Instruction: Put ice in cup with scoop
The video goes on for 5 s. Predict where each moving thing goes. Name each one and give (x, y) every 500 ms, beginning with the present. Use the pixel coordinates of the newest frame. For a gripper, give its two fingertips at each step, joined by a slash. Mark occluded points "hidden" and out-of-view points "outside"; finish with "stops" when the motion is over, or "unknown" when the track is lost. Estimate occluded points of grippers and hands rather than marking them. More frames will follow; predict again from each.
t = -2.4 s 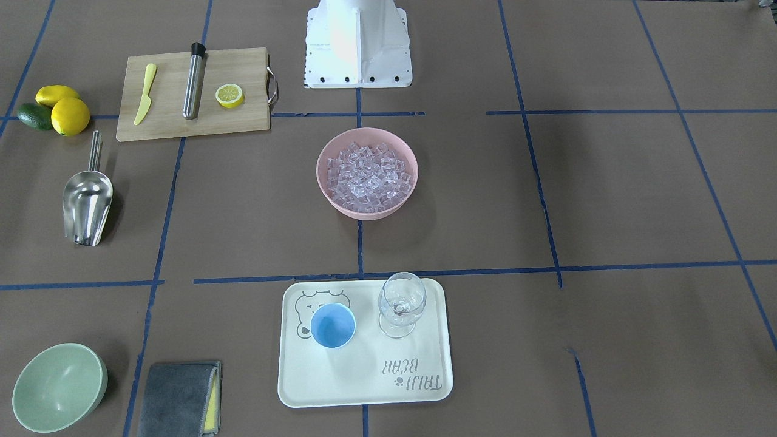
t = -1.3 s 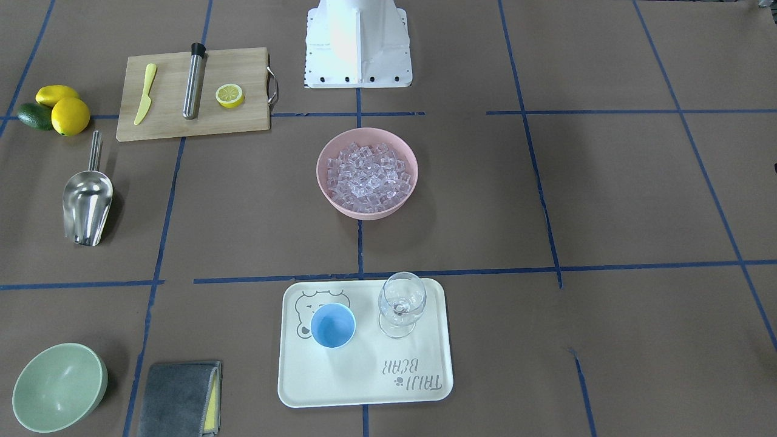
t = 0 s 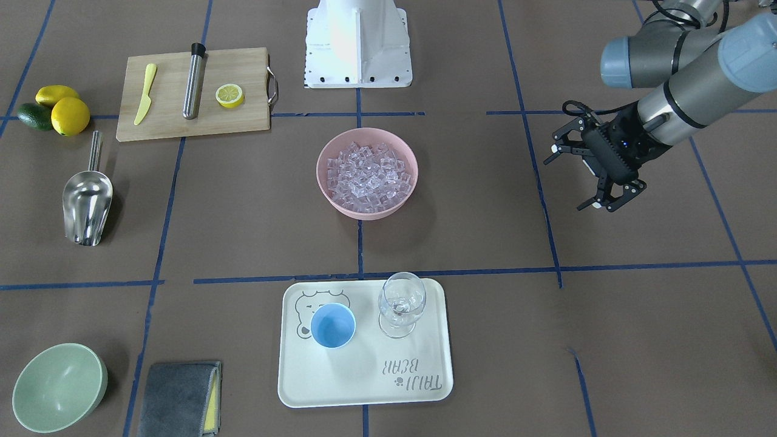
robot's left gripper: (582, 206)/(551, 166) (548, 209)/(523, 167) (530, 211)/(509, 168) (518, 210)/(499, 169) (512, 211)/(494, 169) stops
robot's right gripper: outside (67, 151)/(21, 152) (107, 154)/(63, 154) (116, 161)/(74, 162) (120, 155)/(79, 156) (120, 153)/(84, 154) (116, 154)/(92, 155) (110, 155)/(101, 155) (110, 147)/(101, 149) (94, 145)/(84, 148) (101, 159)/(89, 162)

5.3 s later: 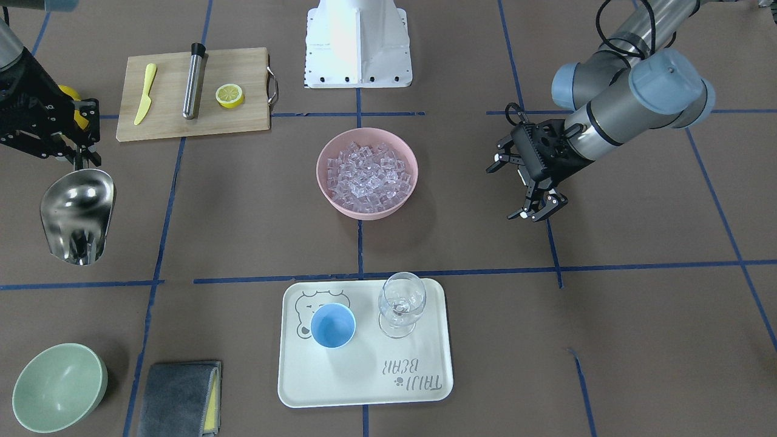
metal ice scoop: (79, 206) (108, 207) (158, 193) (201, 176) (217, 157) (237, 153) (258, 151) (278, 149) (291, 150) (300, 153) (301, 149)
robot's left gripper: (510, 216)/(491, 174) (502, 214)/(485, 172) (483, 205)/(469, 163) (465, 201)/(454, 162) (446, 197)/(438, 160) (431, 195)/(425, 159) (426, 199)/(420, 163) stops
robot's right gripper: (100, 164)/(87, 168) (88, 174)/(76, 180) (122, 165)/(112, 173) (148, 150)/(139, 159) (152, 128)/(145, 136) (185, 126)/(180, 134) (209, 124)/(205, 132) (219, 122)/(215, 131) (232, 124)/(229, 133) (245, 127)/(242, 136) (246, 120)/(245, 129)

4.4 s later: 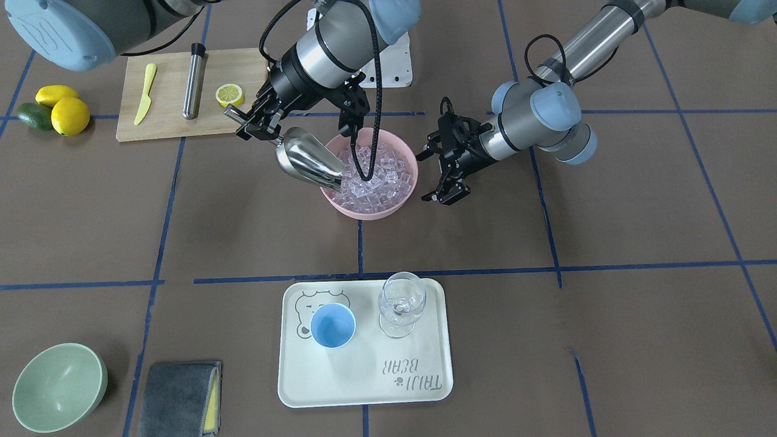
metal ice scoop: (300, 153) (301, 149) (303, 145) (304, 146) (306, 151) (312, 158) (322, 166) (324, 172) (326, 177) stops
robot's right gripper: (245, 127)/(242, 136) (246, 121)/(245, 130) (246, 115)/(246, 125) (248, 119)/(248, 129) (249, 126)/(249, 136) (263, 136)/(264, 146) (273, 142)/(273, 151) (277, 157)/(278, 166) (277, 169)/(278, 178) (265, 177)/(265, 186) (267, 181)/(267, 189)

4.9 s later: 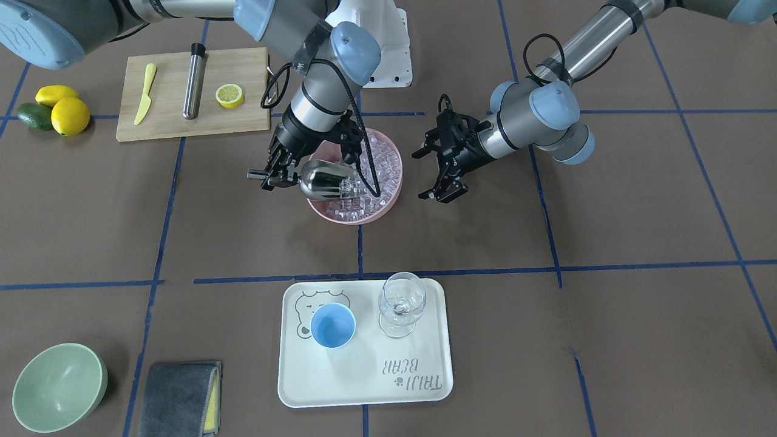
metal ice scoop: (325, 181) (324, 178) (328, 175) (326, 170) (323, 164) (313, 160) (293, 168) (261, 195) (233, 231) (243, 256) (257, 269)
clear ice cubes: (347, 185) (347, 181) (350, 178) (342, 172) (330, 166) (313, 164) (295, 172) (264, 200) (235, 238) (245, 262) (261, 276)
robot's left gripper: (421, 196)/(415, 160) (419, 195)/(414, 158) (419, 195)/(413, 158) (419, 194)/(413, 158) (419, 194)/(413, 157) (422, 196)/(416, 159) (460, 206)/(448, 169) (537, 239)/(510, 202) (634, 255)/(591, 221) (690, 234)/(638, 205) (707, 227)/(655, 199)
robot's right gripper: (267, 181)/(267, 189) (266, 179)/(266, 187) (271, 177)/(271, 185) (271, 174)/(271, 183) (267, 173)/(267, 182) (261, 172)/(260, 182) (233, 181)/(230, 191) (211, 189)/(204, 200) (193, 197)/(183, 206) (204, 214)/(194, 222) (218, 215)/(208, 222)

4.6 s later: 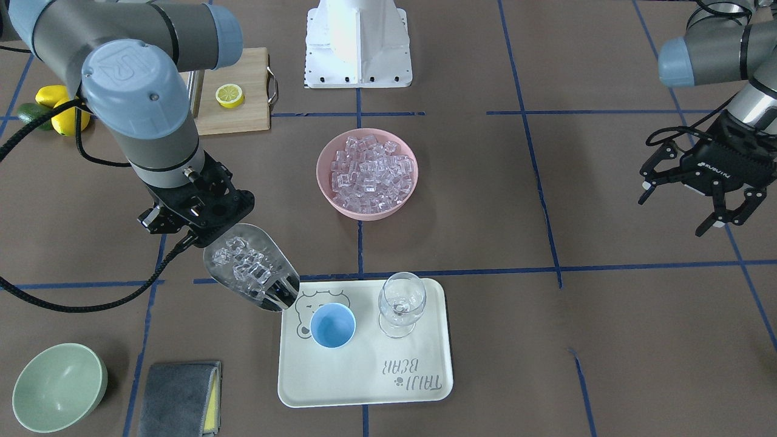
metal ice scoop: (245, 260) (260, 271) (274, 282) (282, 289) (282, 291) (276, 289) (270, 286) (259, 285) (252, 285) (236, 279) (186, 264)
clear ice cubes: (246, 266) (263, 278) (280, 290) (292, 299) (298, 305) (303, 309) (308, 313) (321, 323) (331, 330) stops
robot's left gripper: (694, 232)/(642, 203) (710, 227)/(657, 198) (720, 230)/(668, 202) stops
robot's right gripper: (206, 217)/(196, 225) (220, 213)/(210, 220) (233, 223)/(223, 231) (240, 229)/(230, 237) (231, 234)/(222, 242) (223, 228)/(214, 237) (216, 230)/(207, 239) (204, 235)/(195, 245) (197, 234)/(188, 244) (169, 227)/(160, 238) (96, 221)/(85, 231)

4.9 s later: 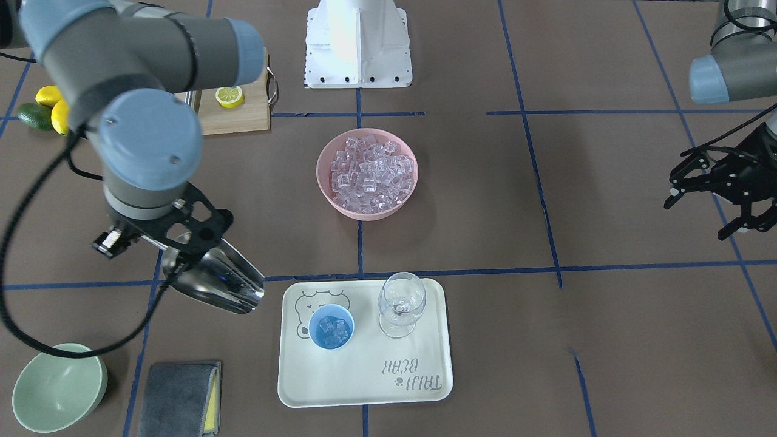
metal ice scoop: (206, 269) (132, 250) (58, 230) (26, 216) (36, 210) (46, 203) (78, 200) (107, 199) (110, 200) stops
robot's right gripper: (114, 224)/(104, 234) (50, 206)/(37, 215) (13, 185)/outside (16, 160)/(3, 164) (29, 161)/(18, 162) (69, 158)/(59, 159) (102, 153)/(93, 154) (132, 156)/(123, 156) (139, 159)/(115, 160) (124, 168)/(81, 170) (60, 175)/(11, 177)

